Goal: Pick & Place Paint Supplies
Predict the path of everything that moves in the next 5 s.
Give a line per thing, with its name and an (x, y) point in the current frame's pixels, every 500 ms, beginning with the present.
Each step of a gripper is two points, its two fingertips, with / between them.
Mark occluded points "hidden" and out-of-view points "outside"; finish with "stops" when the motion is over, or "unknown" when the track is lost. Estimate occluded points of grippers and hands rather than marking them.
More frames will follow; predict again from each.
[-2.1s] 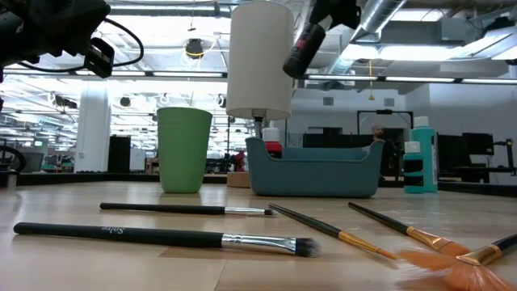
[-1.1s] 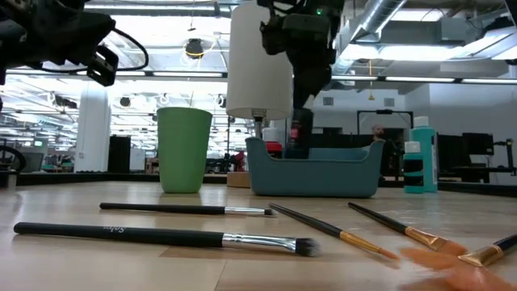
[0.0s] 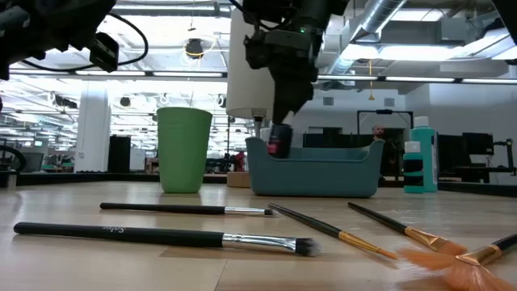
black paint bottle: (279, 143) (277, 148) (275, 153) (272, 158) stops
robot's left gripper: outside outside outside outside outside outside outside outside outside (106, 23)/(105, 22) (107, 26)/(106, 25)
robot's right gripper: (276, 123)/(278, 127) (271, 125)/(274, 129) (266, 133)/(269, 137) (269, 137)/(271, 140) (264, 135)/(268, 139) (260, 111)/(264, 117) (273, 107)/(275, 114) (277, 106)/(277, 112) (279, 106)/(279, 112) (289, 109)/(289, 114) (336, 112)/(336, 115)

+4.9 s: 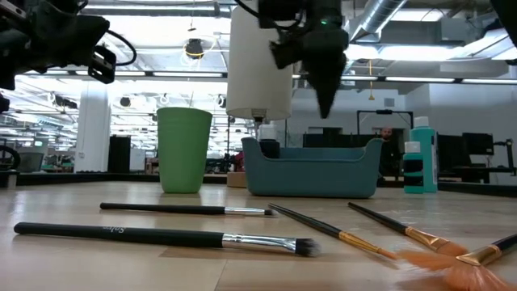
large teal paint bottle: (423, 156) (423, 156) (423, 156) (423, 156) (423, 156) (423, 156) (423, 156) (423, 156) (423, 156) (421, 156) (410, 124)
robot's right gripper: (326, 115)/(326, 118) (387, 114)/(395, 115) (411, 125)/(424, 125) (412, 139)/(424, 138) (404, 143)/(415, 142) (405, 120)/(415, 121) (408, 107)/(421, 108) (411, 119)/(424, 120) (410, 126)/(421, 126) (411, 128)/(417, 128) (403, 96)/(410, 97)

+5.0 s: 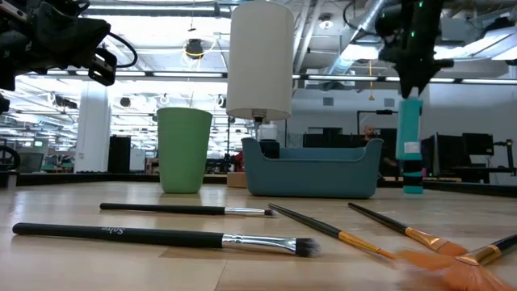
large teal paint bottle: (410, 124) (382, 100) (354, 76) (316, 87) (308, 109) (297, 126) (295, 131) (294, 143) stops
robot's right gripper: (403, 96)/(410, 97) (383, 62)/(389, 65) (360, 43)/(365, 48) (319, 53)/(323, 58) (305, 73)/(310, 78) (292, 89)/(296, 93) (290, 93)/(294, 97) (291, 107)/(295, 111) (287, 109)/(292, 113) (287, 108)/(294, 114) (288, 107)/(296, 114)

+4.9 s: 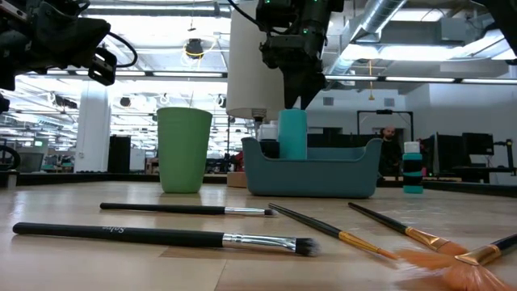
small teal bottle with black stripes: (413, 168) (413, 168) (413, 168) (413, 168) (413, 168) (413, 168) (413, 168) (413, 168) (410, 161) (396, 124) (371, 86)
robot's right gripper: (288, 108)/(296, 115) (296, 94)/(304, 102) (360, 68)/(370, 73) (431, 80)/(448, 82) (399, 114)/(416, 115) (396, 139)/(412, 143) (399, 146)/(413, 150) (402, 147)/(411, 149) (403, 145)/(411, 147) (388, 102)/(396, 105) (368, 61)/(374, 68)

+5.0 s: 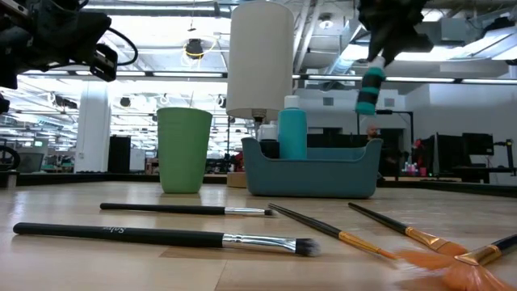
small teal bottle with black stripes: (371, 86) (332, 99) (308, 126) (291, 139) (287, 148) (290, 159) stops
robot's right gripper: (368, 61)/(374, 68) (328, 71)/(334, 78) (300, 97)/(306, 102) (283, 111)/(289, 115) (283, 121)/(289, 125) (284, 130)/(290, 134) (280, 129)/(288, 134) (280, 129)/(288, 134) (282, 127)/(292, 134) (292, 120)/(301, 126) (353, 113)/(359, 116)

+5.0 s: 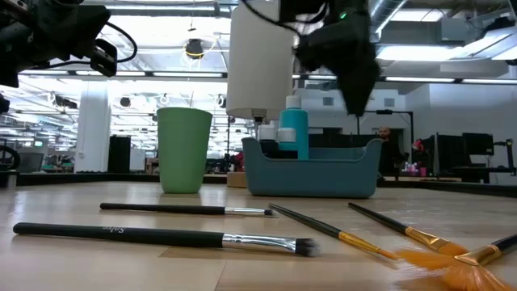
green paint bottle: hidden hidden hidden hidden hidden hidden hidden hidden hidden (389, 95) (350, 98)
robot's right gripper: (353, 113)/(359, 116) (449, 27)/(463, 36) outside outside outside outside outside outside outside (403, 59)/(415, 65) (350, 63)/(360, 71)

